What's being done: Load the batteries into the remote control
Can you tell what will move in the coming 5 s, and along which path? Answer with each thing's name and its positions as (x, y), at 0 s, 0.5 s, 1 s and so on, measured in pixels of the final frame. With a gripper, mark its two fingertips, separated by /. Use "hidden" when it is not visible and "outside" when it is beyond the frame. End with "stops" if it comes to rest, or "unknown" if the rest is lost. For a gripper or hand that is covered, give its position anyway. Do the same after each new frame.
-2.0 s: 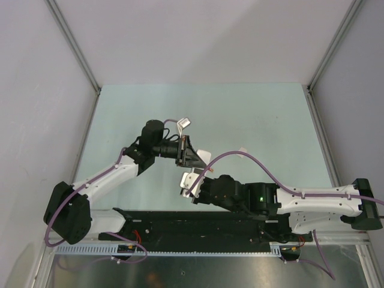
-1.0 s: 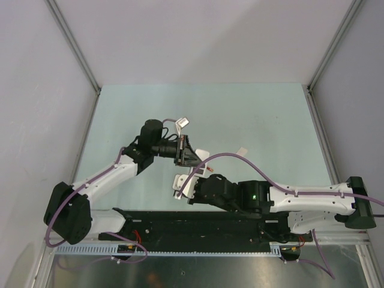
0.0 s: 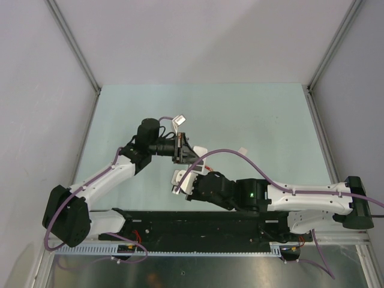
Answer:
white remote control: (195, 166) (195, 165) (194, 164) (194, 163) (195, 162) (195, 162) (195, 161) (196, 161) (196, 160) (196, 153) (197, 150)
robot's left gripper: (202, 162)/(203, 162) (202, 161)/(203, 161) (201, 160)/(202, 160) (201, 160)/(202, 159) (201, 158)/(202, 158) (201, 158)/(202, 157) (201, 157)/(202, 156) (201, 158)/(202, 157) (201, 157)/(202, 156) (201, 148)/(202, 147) (201, 143)/(202, 142)
robot's right gripper: (187, 182)/(188, 181) (188, 182)/(188, 181) (187, 183)/(189, 179) (188, 183)/(189, 177) (190, 186)/(193, 176) (191, 186)/(196, 174) (192, 185)/(197, 172) (192, 181)/(198, 166) (193, 179)/(203, 161) (196, 158)/(217, 149) (190, 164)/(210, 157)

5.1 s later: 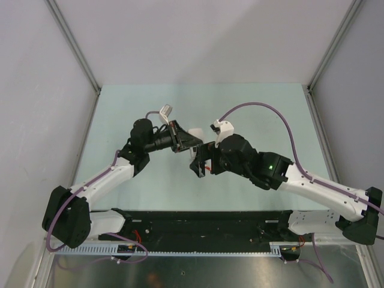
robot's right gripper: (191, 165)/(211, 158) (193, 166)/(211, 159) (191, 163)/(208, 158) (192, 162)/(207, 158) (193, 161)/(205, 158) stops

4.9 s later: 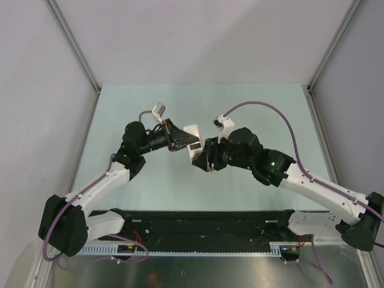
white remote control: (194, 145) (194, 145) (193, 143) (192, 142) (191, 145) (190, 149) (191, 149) (190, 151) stops
robot's left gripper: (198, 139)/(198, 138) (198, 139)/(198, 138) (197, 135)/(197, 135) (196, 136)/(196, 135) (195, 137)/(195, 136) (194, 143)/(194, 142) (195, 144)/(195, 143) (196, 144)/(196, 143) stops
robot's right gripper: (194, 162)/(203, 159) (193, 163)/(201, 160) (199, 174)/(199, 174) (203, 174)/(209, 171) (203, 170)/(213, 167) (198, 156)/(206, 154) (196, 155)/(198, 155) (195, 157)/(197, 157) (195, 158)/(196, 158) (193, 158)/(195, 158) (192, 159)/(193, 159)

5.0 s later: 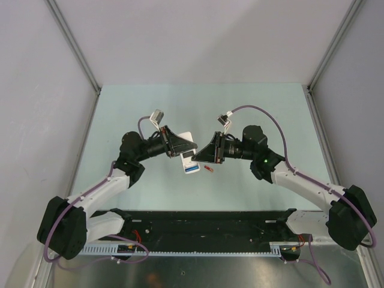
white remote control: (188, 152) (187, 154) (187, 154) (188, 150) (192, 148) (191, 149) (191, 146) (190, 144) (190, 144) (190, 144) (187, 149)
robot's right gripper: (192, 159)/(193, 159) (191, 159)/(191, 159) (190, 158)/(191, 158) (193, 155)/(194, 155) (197, 153)/(198, 153) (198, 153)/(202, 154) (194, 162)/(199, 161) (191, 158)/(195, 158) (191, 156)/(193, 157) (190, 156)/(195, 157) (206, 147)/(214, 147)

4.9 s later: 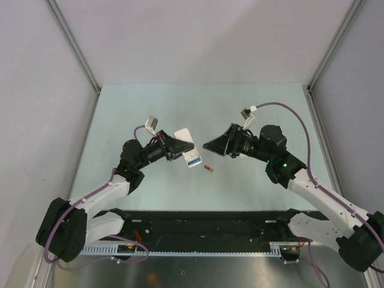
white remote control: (188, 148) (177, 162) (173, 171) (173, 173) (173, 173) (173, 173) (173, 165) (173, 154) (173, 146) (174, 144) (174, 143)
red battery: (209, 169) (209, 169) (209, 169) hidden hidden hidden hidden (208, 148) (200, 150) (192, 152) (188, 149)
robot's left gripper: (193, 145)/(193, 144) (181, 158)/(181, 157) (178, 169)/(178, 169) (178, 170)/(178, 170) (178, 170)/(178, 170) (178, 170)/(178, 170) (178, 170)/(178, 169) (176, 153)/(176, 152) (177, 141)/(178, 140) stops
robot's right gripper: (203, 146)/(211, 146) (210, 170)/(222, 166) (213, 170)/(221, 167) (204, 167)/(213, 162) (206, 167)/(211, 164) (206, 167)/(209, 165) (209, 166)/(209, 166) (210, 146)/(210, 146) (200, 145)/(200, 145) (193, 147)/(193, 147) (190, 144)/(190, 144)

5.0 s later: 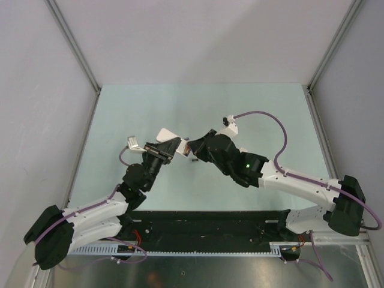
white remote control: (174, 143) (173, 142) (172, 139) (174, 139) (173, 142) (159, 152) (157, 157) (159, 158) (161, 160) (163, 162) (164, 164)
red battery: (188, 149) (186, 149) (195, 143) (203, 141) (209, 139) (225, 153) (218, 163) (215, 164) (209, 161) (204, 158) (204, 158)
robot's left gripper: (178, 139)/(178, 137) (177, 138)/(178, 137) (174, 136)/(175, 134) (183, 136)/(184, 134) (184, 136)/(184, 134) (160, 150)/(160, 150) (160, 152)/(161, 151) (161, 153)/(162, 152) (163, 155)/(164, 154) (167, 158)/(167, 157) (167, 159)/(168, 159)
robot's right gripper: (190, 144)/(190, 144) (189, 143)/(189, 143) (197, 138)/(197, 138) (198, 139)/(198, 139) (202, 137)/(202, 137) (227, 155)/(227, 155) (219, 163)/(219, 163) (217, 162)/(219, 165) (216, 159)/(222, 163) (209, 162)/(215, 160) (200, 163)/(215, 153)

